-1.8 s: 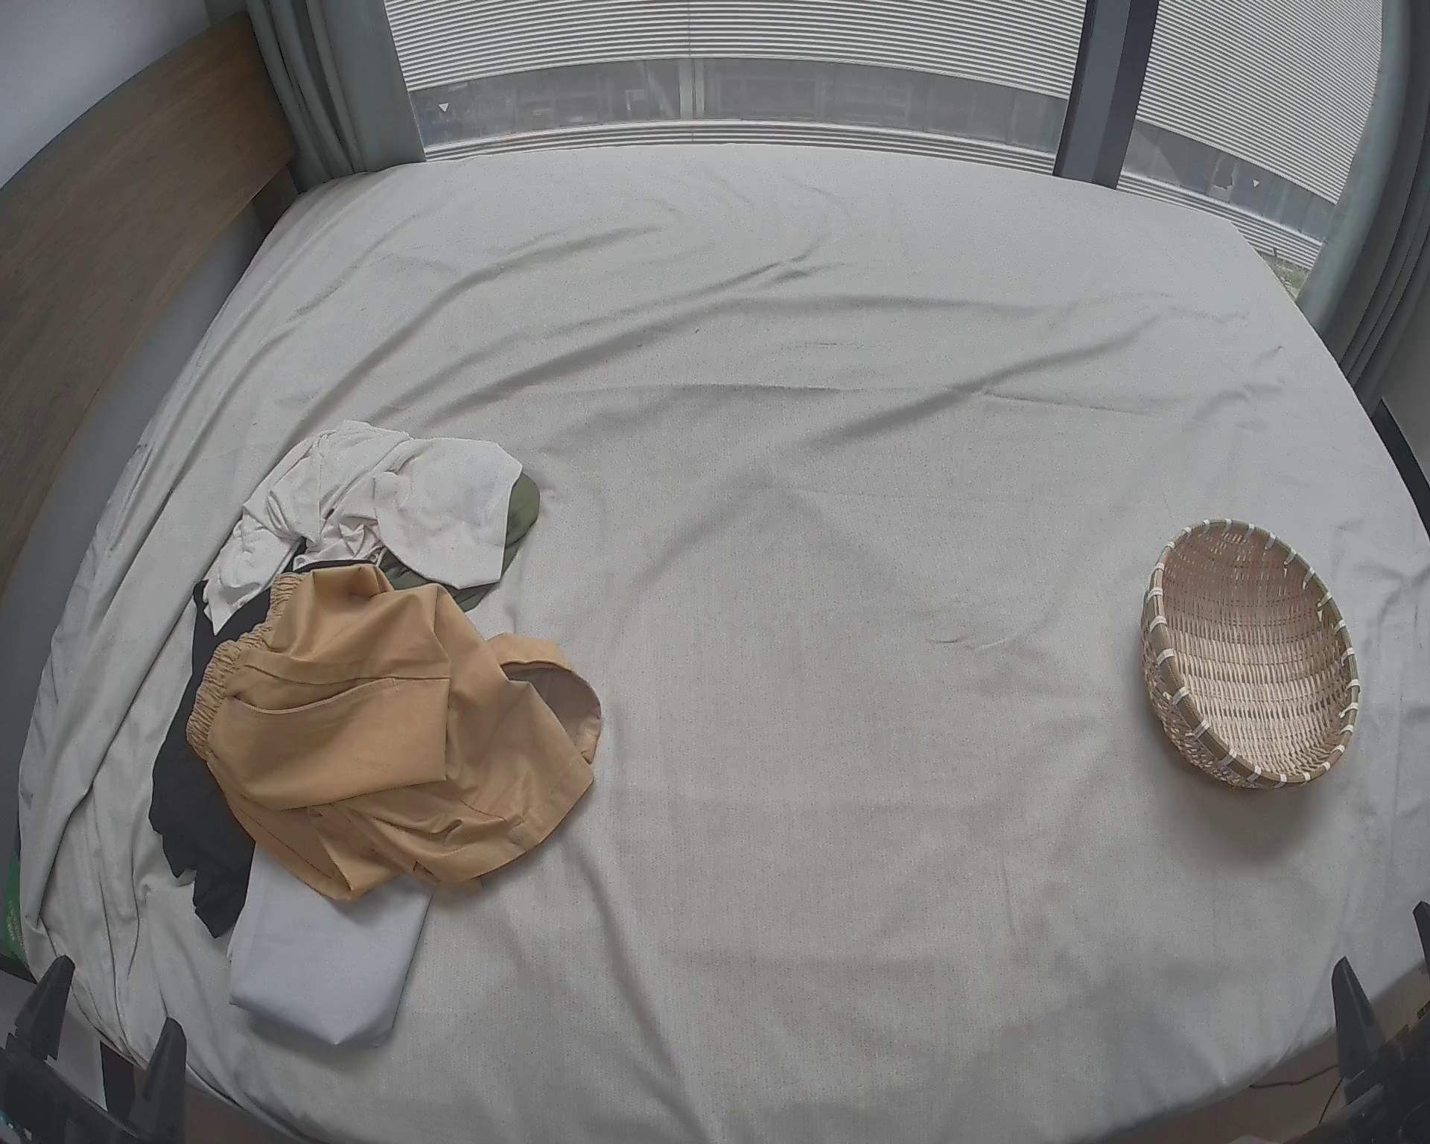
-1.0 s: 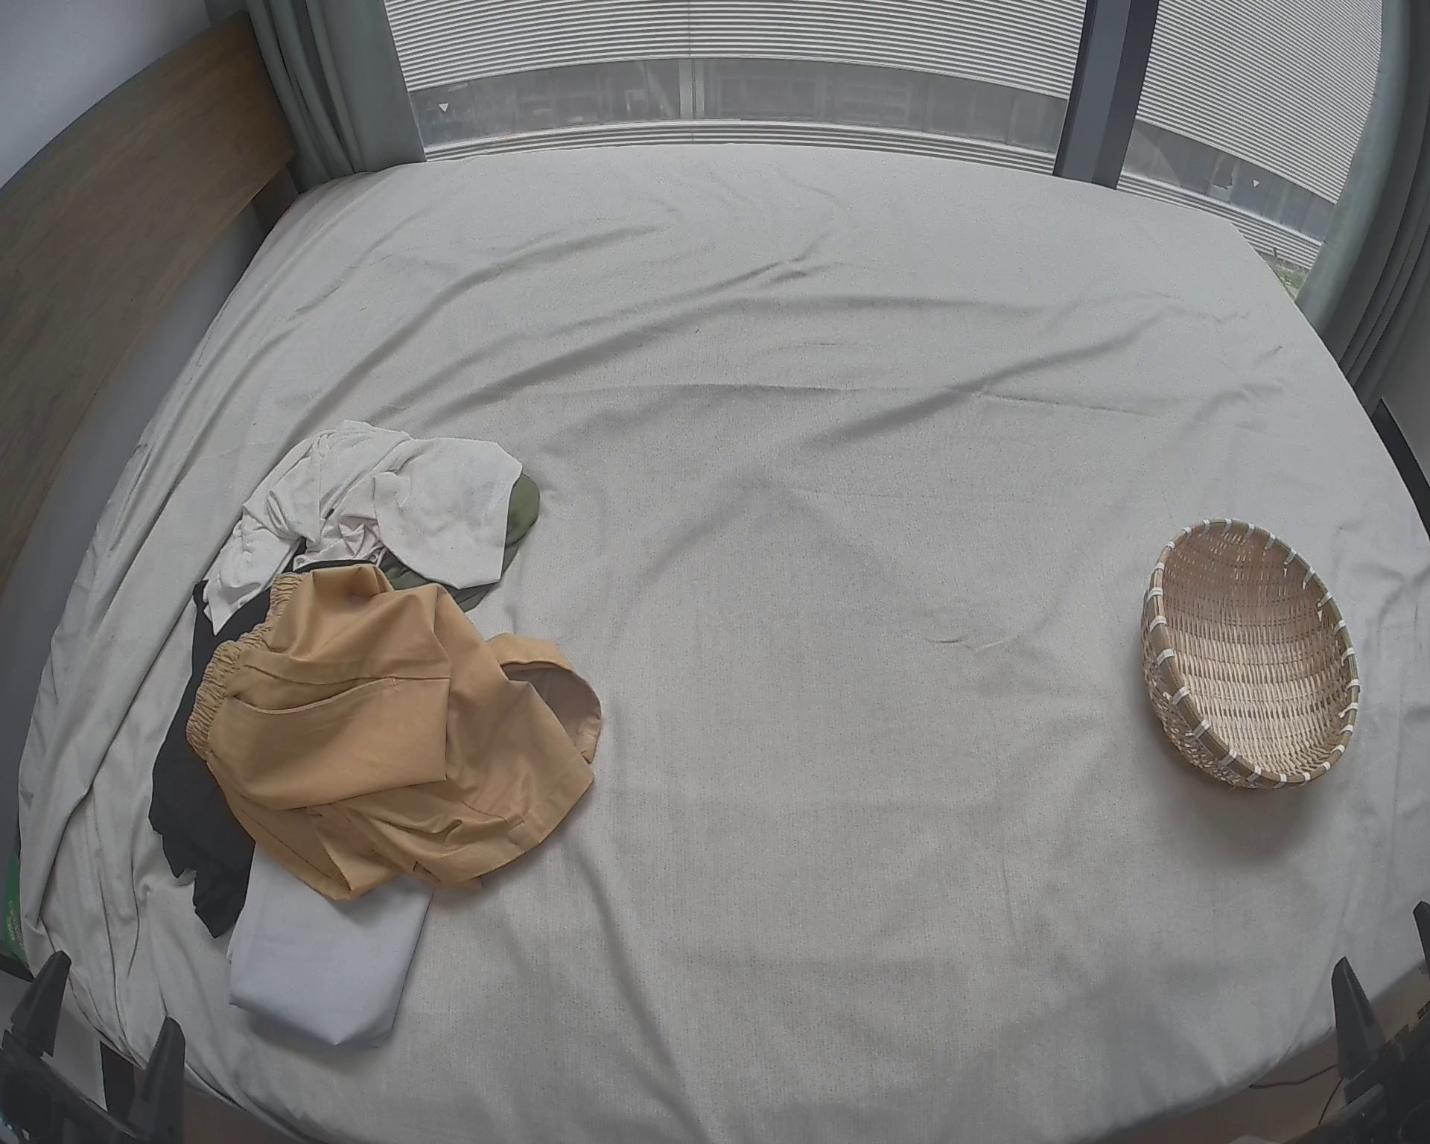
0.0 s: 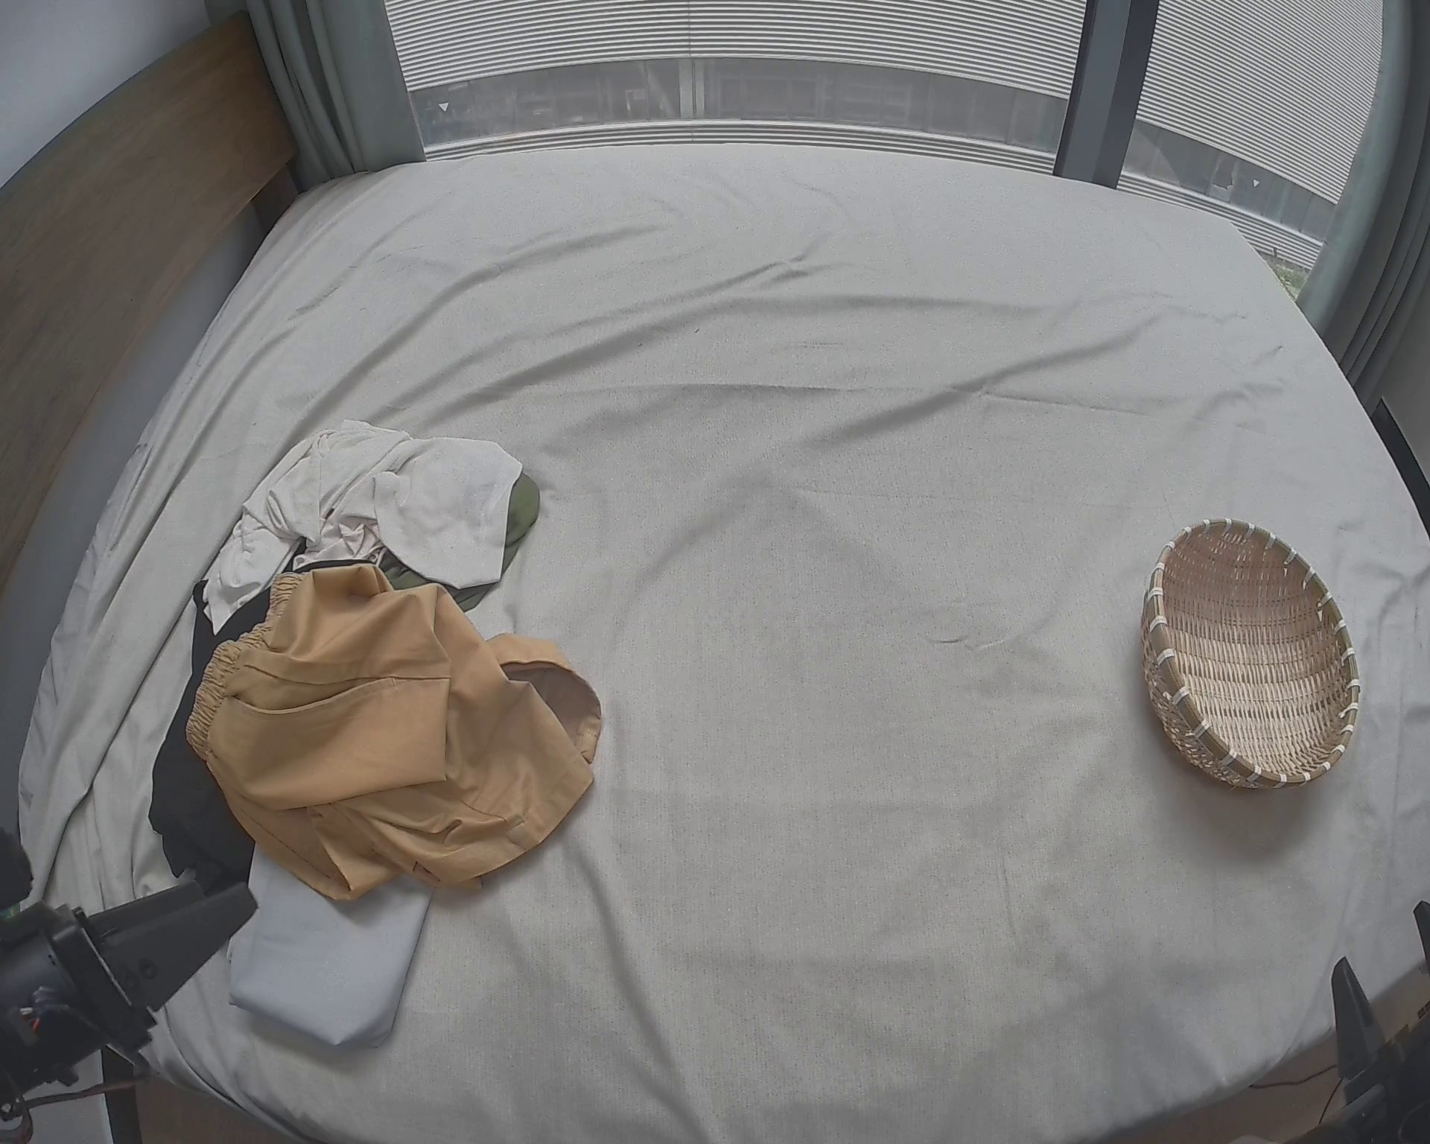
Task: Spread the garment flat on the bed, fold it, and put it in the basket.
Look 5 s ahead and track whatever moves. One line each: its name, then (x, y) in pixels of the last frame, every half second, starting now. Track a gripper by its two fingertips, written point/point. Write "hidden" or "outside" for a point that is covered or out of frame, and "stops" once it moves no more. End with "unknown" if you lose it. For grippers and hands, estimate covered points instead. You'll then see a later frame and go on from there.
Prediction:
tan drawstring shorts: (387, 733) (387, 733) (387, 733) (387, 733) (387, 733) (387, 733) (387, 733) (408, 733) (473, 740) (552, 750) (648, 769)
robot's left gripper: (207, 884)/(258, 888) (309, 862)/(376, 831) (351, 889)/(420, 854) (373, 887)/(442, 851) (383, 870)/(449, 835) (401, 872)/(466, 839) (417, 844)/(484, 814) (500, 821)/(506, 818) (630, 772)/(638, 770) (787, 772)/(795, 771) (913, 770)/(922, 769)

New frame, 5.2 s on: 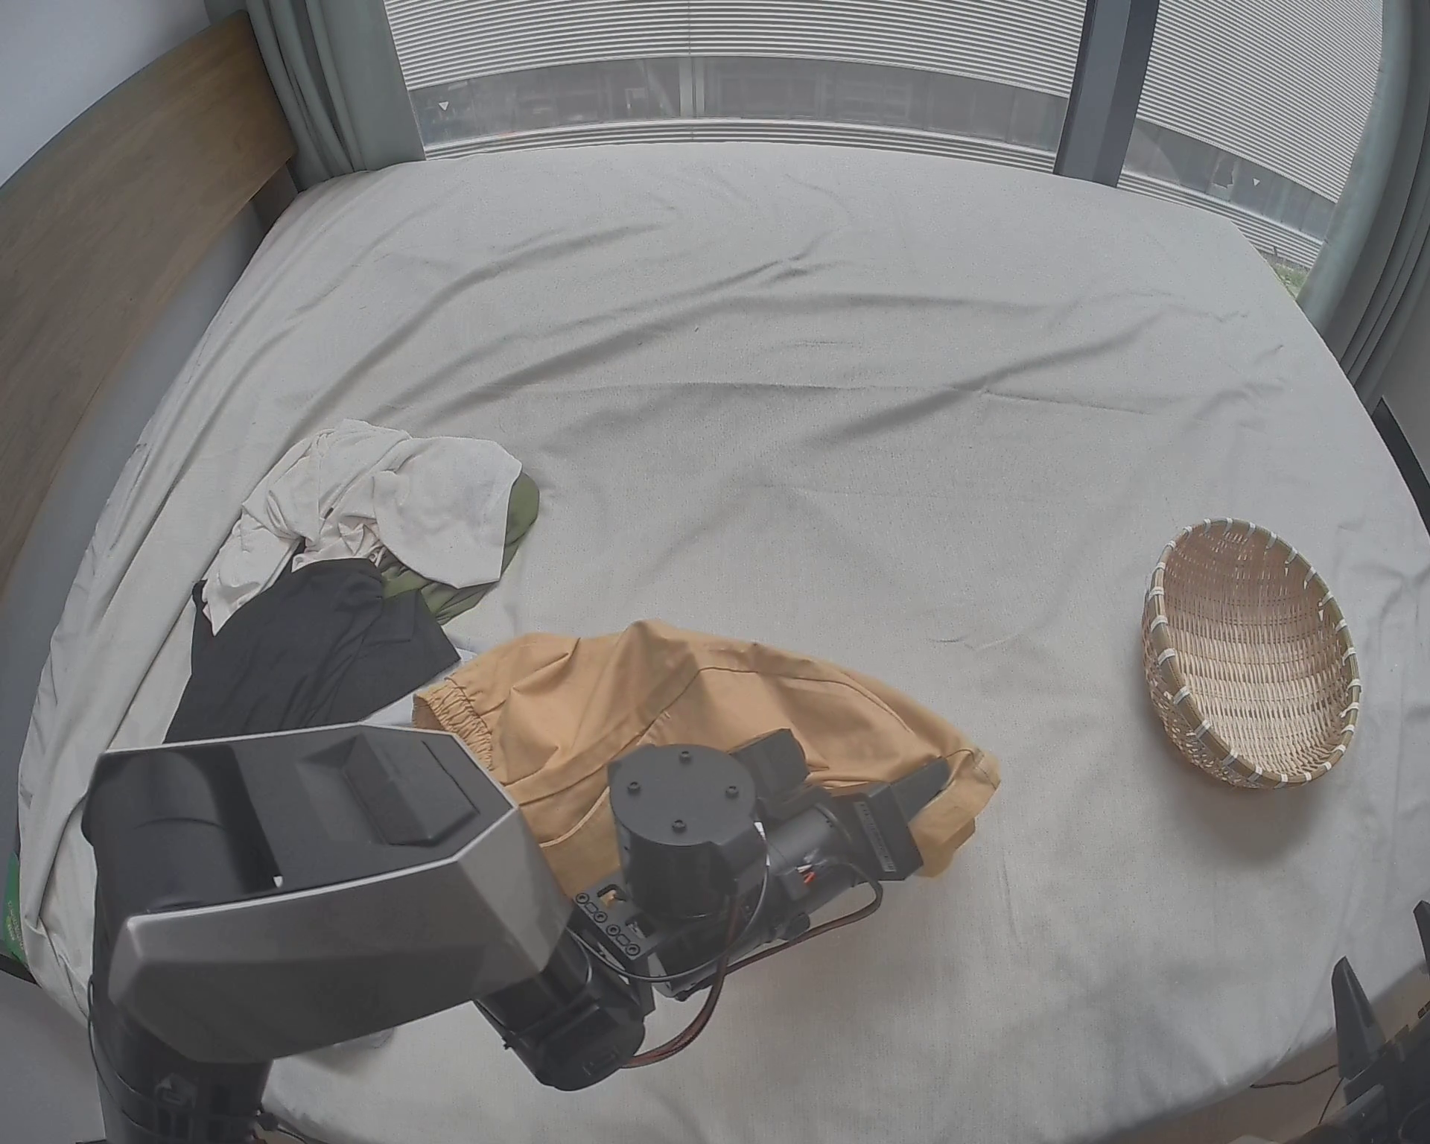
tan drawstring shorts: (679, 775) (742, 784) (737, 789) stops
robot's left gripper: (943, 764)/(952, 763) (1010, 772)/(1019, 771) (951, 799)/(1049, 787) (868, 888)/(975, 886) (648, 838)/(751, 831) (520, 830)/(608, 809) (540, 850)/(629, 830) (587, 843)/(678, 827) (579, 745)/(667, 720) (579, 821)/(669, 802) (601, 846)/(689, 839)

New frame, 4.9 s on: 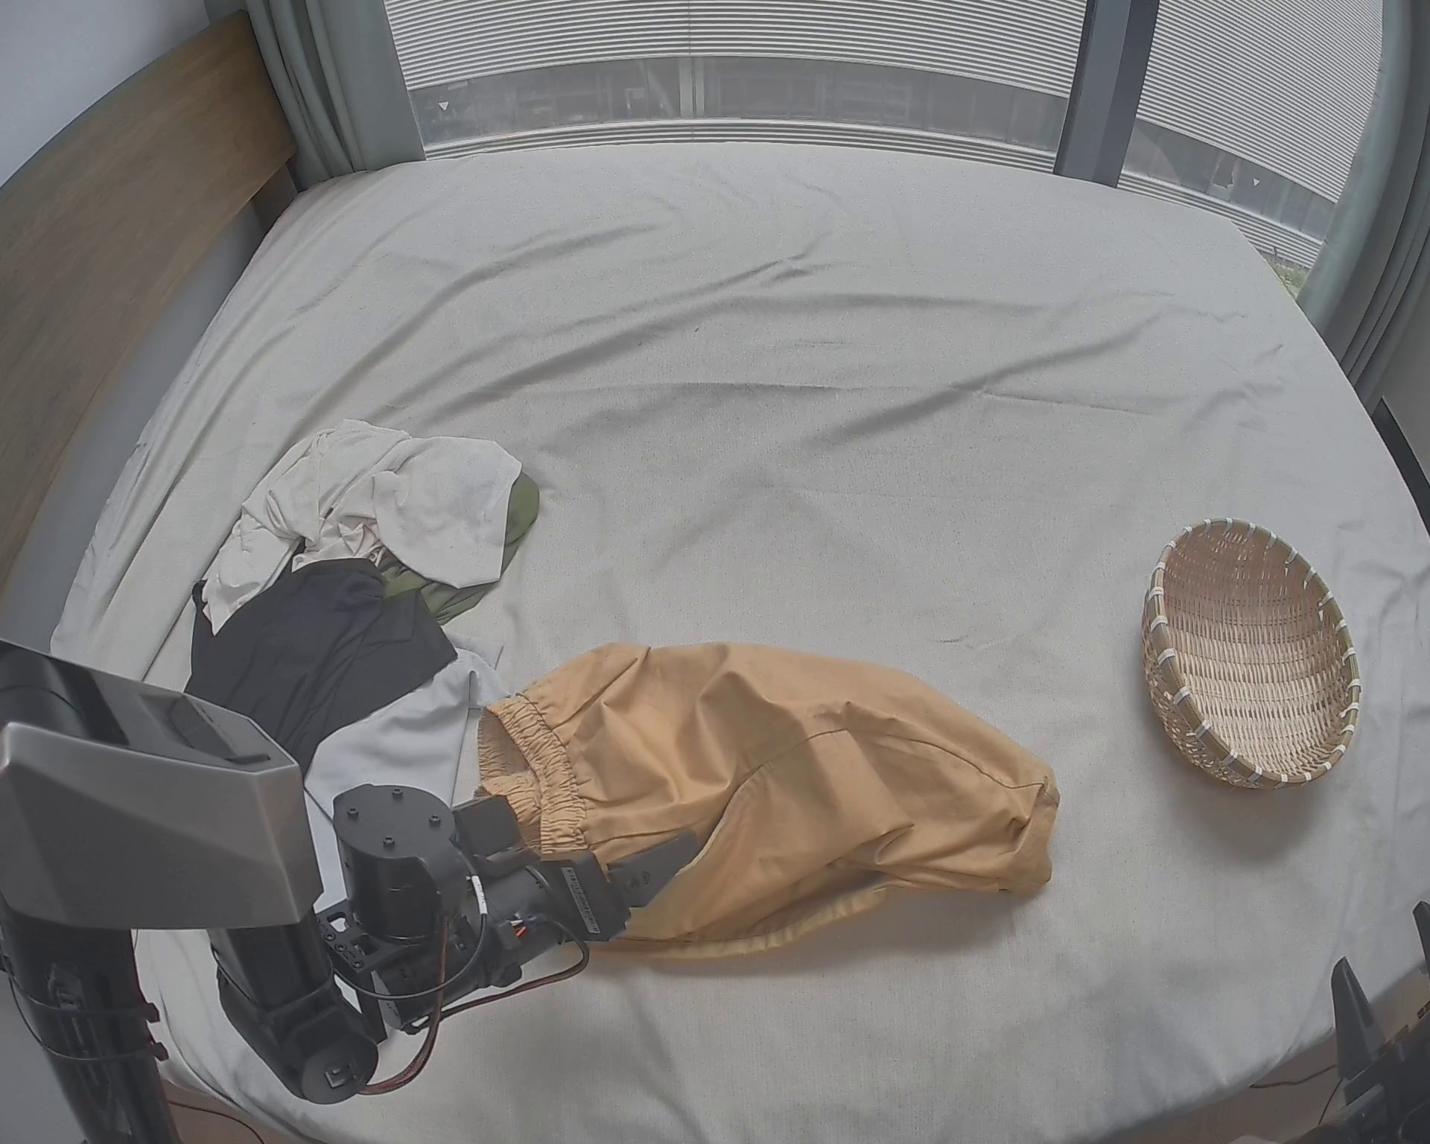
tan drawstring shorts: (737, 795) (740, 793) (733, 768) (728, 753) (727, 755) (726, 755) (724, 755) (724, 755) (724, 755) (726, 755) (740, 773)
robot's left gripper: (598, 846)/(693, 838) (622, 787)/(627, 787) (544, 584)/(548, 582) (531, 576)/(535, 574) (527, 580)/(531, 578) (525, 579)/(529, 577) (516, 580)/(521, 578) (510, 578)/(514, 576) (509, 580)/(514, 578) (506, 597)/(510, 595) (495, 638)/(499, 636)
robot's right gripper: (1348, 954)/(1422, 901) (1348, 954)/(1422, 901) (1350, 952)/(1423, 901) (1415, 891)/outside (1408, 781)/(1417, 762) (1214, 637)/(1256, 678) (1074, 681)/(1122, 750) (1036, 699)/(1083, 772) (1015, 699)/(1052, 771) (1038, 715)/(1039, 719) (1077, 748)/(1078, 751)

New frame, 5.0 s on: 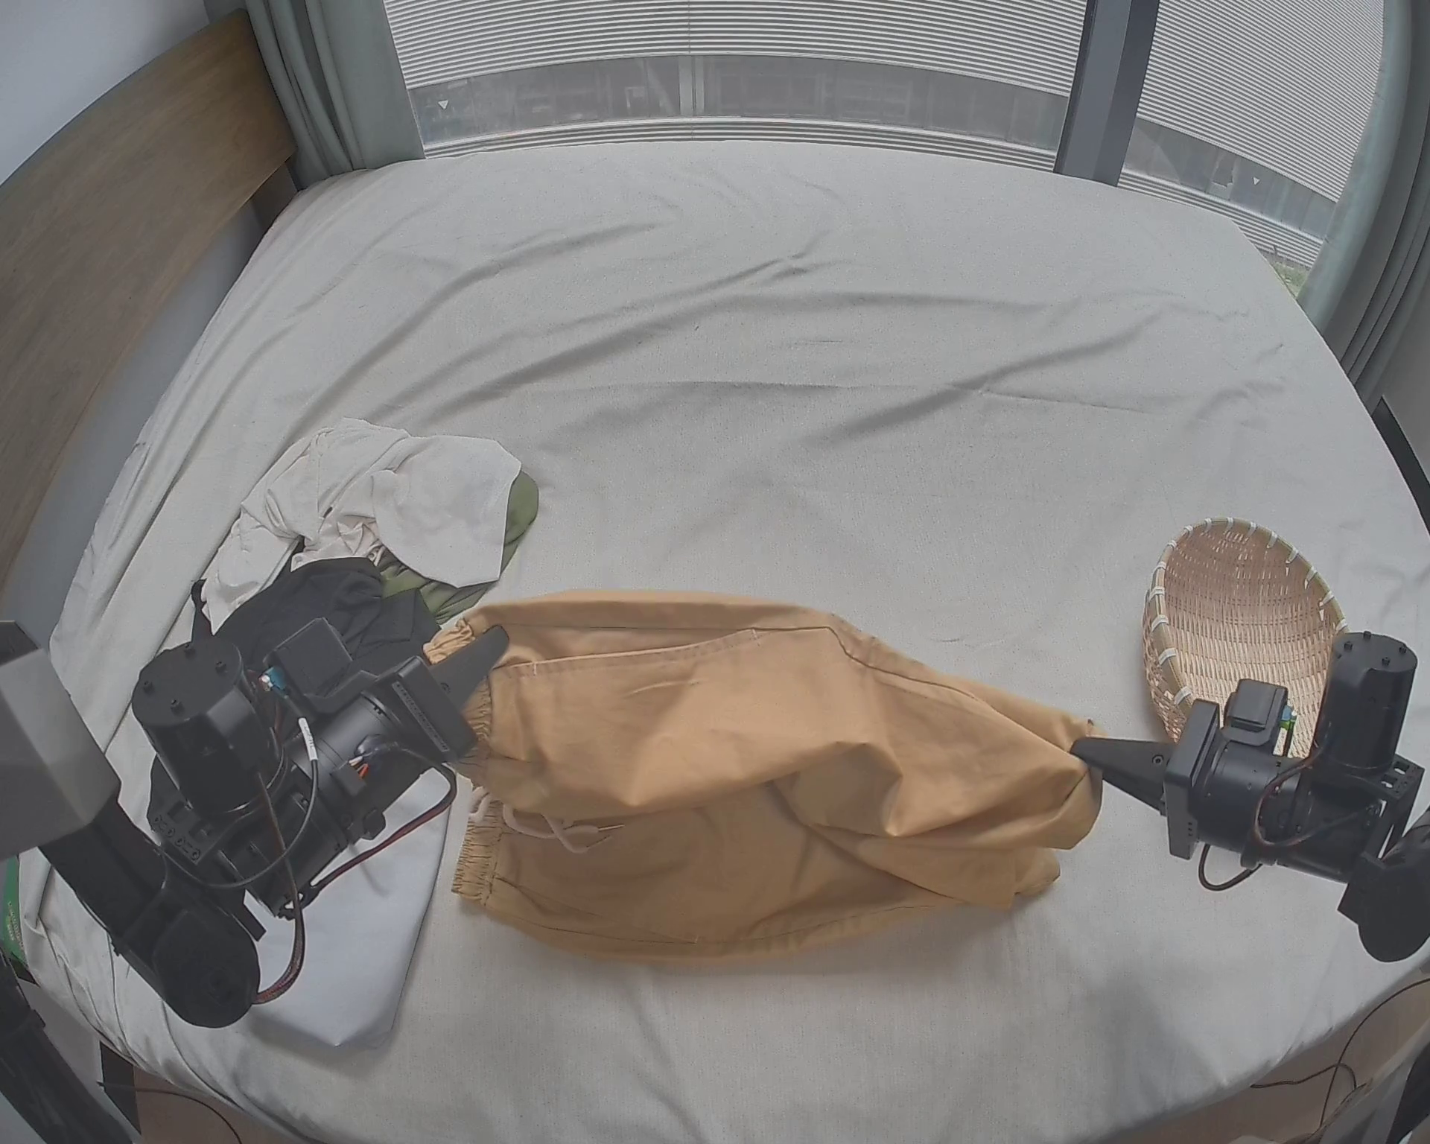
tan drawstring shorts: (740, 773) (728, 793) (730, 792) (731, 791) (728, 786) (721, 774) (716, 768) (712, 772) (708, 775) (715, 793) (715, 793)
robot's left gripper: (495, 638)/(499, 636) (477, 657)/(481, 655) (478, 659)/(483, 657) (479, 658)/(483, 656) (476, 661)/(481, 659) (468, 647)/(472, 645) (442, 610)/(446, 608) (451, 613)/(455, 610) (449, 612)/(453, 610) (448, 638)/(452, 636) (449, 640)/(453, 638)
robot's right gripper: (1077, 748)/(1078, 751) (1020, 819)/(1034, 834) (1002, 739)/(1035, 787) (1004, 708)/(1028, 771) (1010, 662)/(1019, 730) (1028, 666)/(1024, 732) (989, 683)/(996, 738) (987, 714)/(991, 734) (954, 892)/(955, 892) (915, 955)/(939, 954) (968, 869)/(1000, 879)

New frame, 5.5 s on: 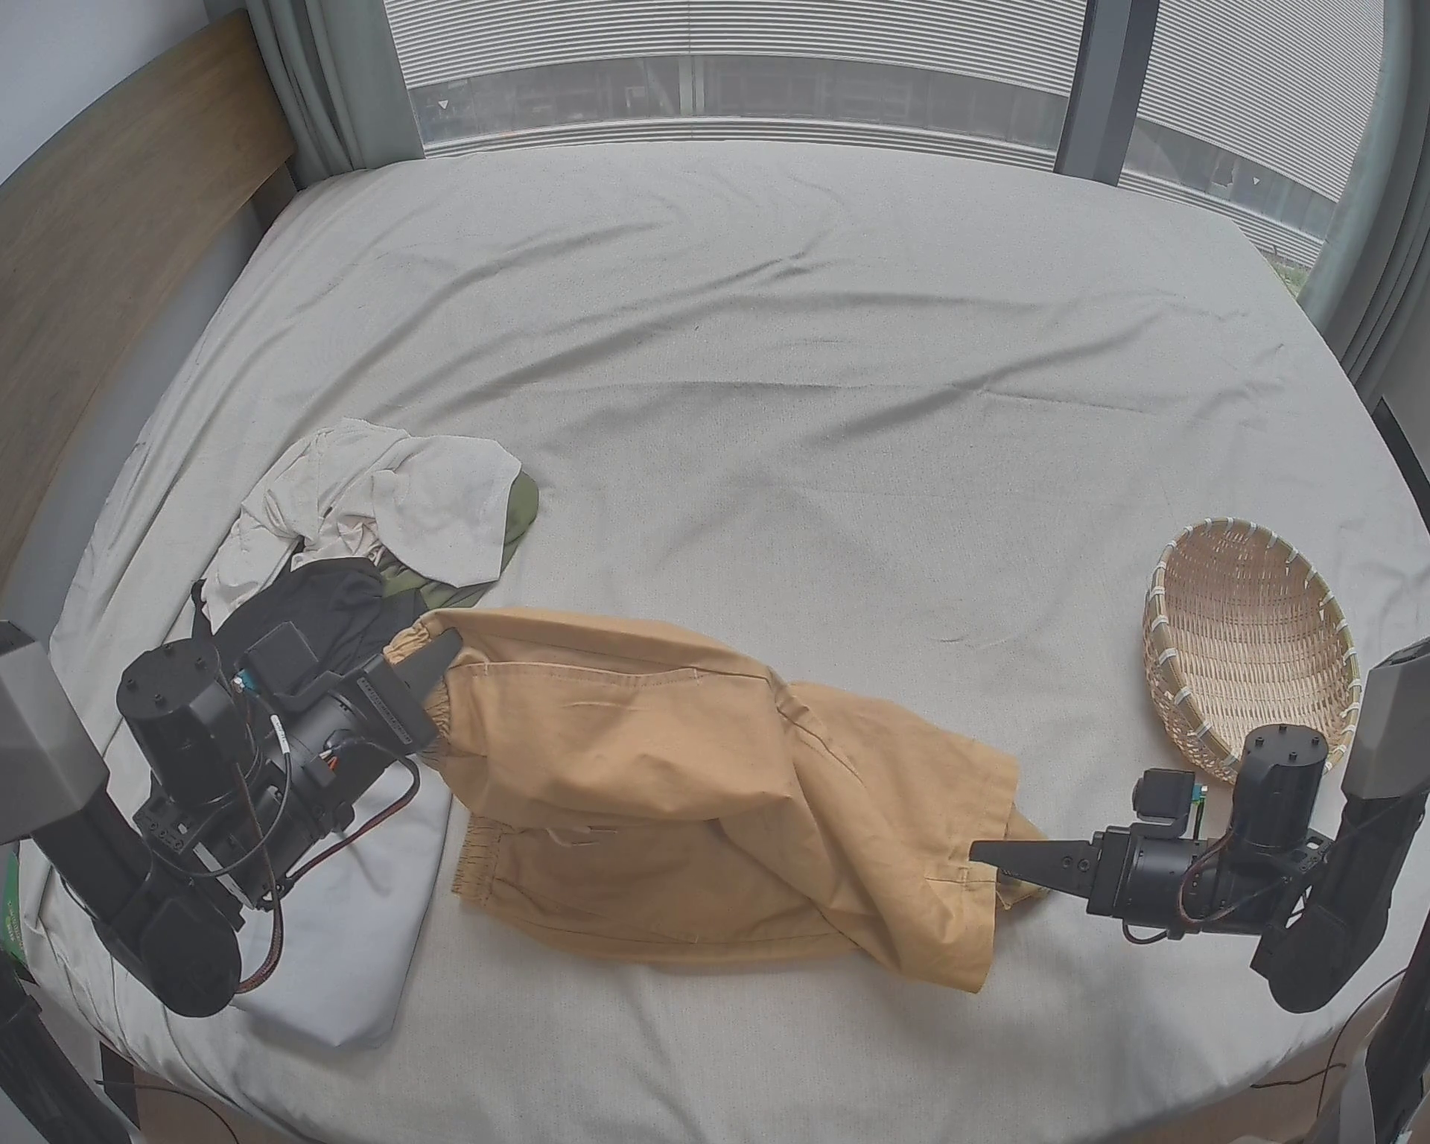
tan drawstring shorts: (715, 793) (715, 793) (715, 793) (715, 793) (713, 793) (715, 784) (715, 782) (715, 782) (713, 775) (737, 718) (760, 690)
robot's left gripper: (451, 638)/(455, 636) (451, 639)/(455, 637) (451, 641)/(455, 639) (449, 641)/(453, 639) (448, 641)/(452, 639) (449, 641)/(453, 639) (448, 642)/(452, 639) (446, 644)/(450, 641) (443, 634)/(447, 632) (442, 524)/(445, 522) (407, 512)/(410, 510)
robot's right gripper: (972, 845)/(1004, 858) (909, 854)/(946, 863) (895, 834)/(927, 841) (908, 821)/(934, 832) (899, 825)/(929, 834) (958, 756)/(959, 757) (950, 736)/(971, 755) (916, 734)/(953, 761) (953, 716)/(955, 718) (1064, 592)/(1065, 594) (1166, 515)/(1166, 518)

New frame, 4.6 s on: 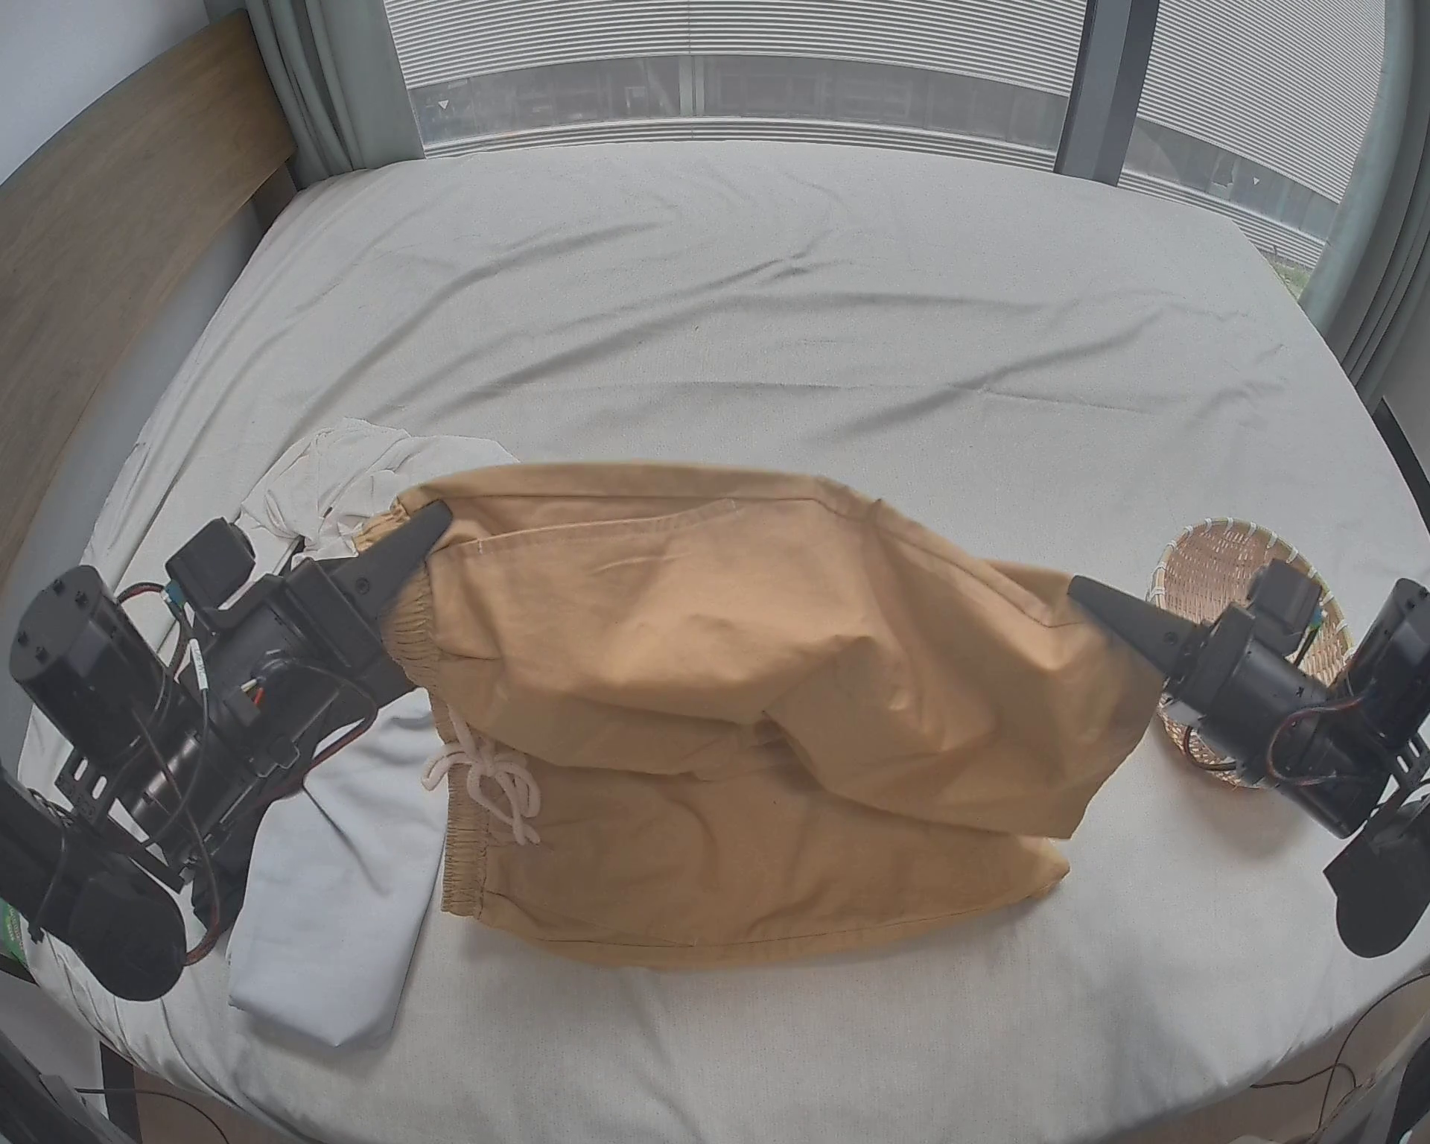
tan drawstring shorts: (742, 706) (764, 686) (764, 706) (755, 673) (755, 657) (744, 688) (735, 715) stops
robot's left gripper: (436, 505)/(439, 502) (405, 515)/(408, 513) (379, 529)/(382, 527) (409, 465)/(413, 463) (454, 442)/(457, 439) (480, 437)/(489, 431) (471, 490)/(536, 447) (421, 572)/(489, 533) (423, 656)/(497, 625) (443, 673)/(520, 646) (445, 680)/(523, 653)
robot's right gripper: (1094, 566)/(1094, 568) (1171, 513)/(1171, 515) (1181, 509)/(1181, 512) (1126, 454)/(1126, 457) (1094, 428)/(1095, 430) (1077, 436)/(1078, 438) (1052, 442)/(1085, 489) (1021, 623)/(1069, 651) (999, 784)/(1063, 784) (989, 853)/(1055, 851) (1011, 872)/(1016, 871)

